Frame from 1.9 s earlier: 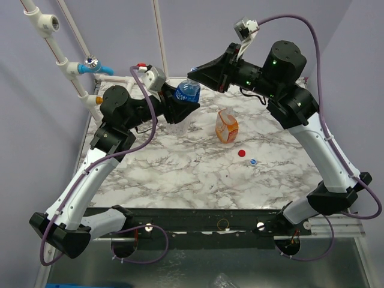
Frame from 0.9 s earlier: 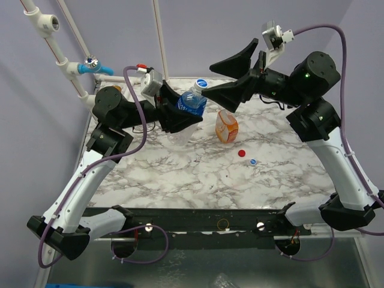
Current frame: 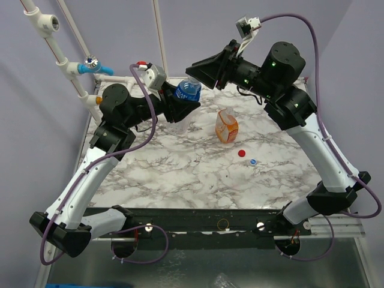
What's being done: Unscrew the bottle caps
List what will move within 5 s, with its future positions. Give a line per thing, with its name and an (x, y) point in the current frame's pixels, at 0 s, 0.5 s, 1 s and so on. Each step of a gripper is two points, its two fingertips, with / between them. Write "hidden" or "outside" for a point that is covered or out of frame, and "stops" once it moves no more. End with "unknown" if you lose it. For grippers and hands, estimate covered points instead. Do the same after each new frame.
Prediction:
clear bottle with blue label: (185, 104) (190, 127) (187, 115) (184, 104) (186, 111) (188, 127) (186, 135) (185, 137) stops
white and blue bottle cap: (194, 70) (205, 99) (200, 84) (194, 69) (201, 76) (214, 91) hidden hidden hidden hidden (256, 148)
robot's left gripper: (194, 93)/(200, 102) (202, 119)/(202, 130) (198, 102)/(201, 112) (193, 92)/(199, 100) (195, 96)/(200, 105) (201, 121)/(201, 132) (198, 132)/(197, 142) stops
robot's right gripper: (187, 69)/(191, 66) (197, 105)/(195, 97) (194, 83)/(205, 62) (182, 72)/(191, 65) (188, 75)/(192, 71) (210, 99)/(210, 89) (237, 108)/(243, 107) (251, 143)/(256, 145) (251, 148)/(256, 150) (249, 147)/(261, 153) (243, 106)/(261, 106)

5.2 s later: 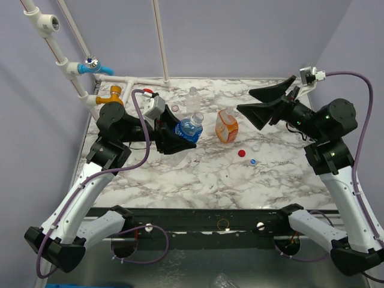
clear bottle with blue label: (184, 139) (185, 138) (186, 136) (193, 136) (202, 141) (204, 144) stops
robot's left gripper: (196, 133)/(196, 143) (198, 131)/(199, 141) (199, 129)/(200, 139) (190, 123)/(196, 144) (174, 132)/(187, 148) (162, 132)/(180, 142) (157, 132)/(176, 140) (144, 129)/(165, 136) (134, 130)/(153, 135) (132, 146)/(150, 150) (127, 135)/(146, 137)
robot's right gripper: (239, 103)/(249, 90) (210, 112)/(209, 94) (189, 121)/(190, 108) (191, 113)/(194, 107) (197, 134)/(202, 130) (198, 130)/(204, 126) (197, 132)/(211, 124) (211, 115)/(232, 106) (272, 103)/(291, 112) (284, 130)/(302, 141) (285, 131)/(303, 141)

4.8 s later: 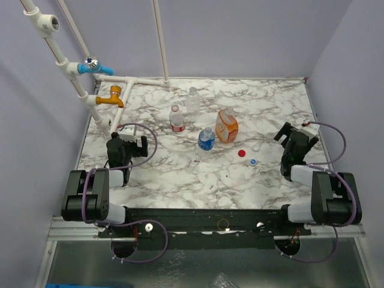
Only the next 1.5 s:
robot's left gripper: (128, 139)/(147, 142) (126, 135)/(146, 137) (127, 134)/(146, 135) (125, 132)/(144, 132)
robot's right gripper: (284, 130)/(302, 140) (288, 134)/(306, 146) (274, 131)/(293, 137) (274, 130)/(294, 135)

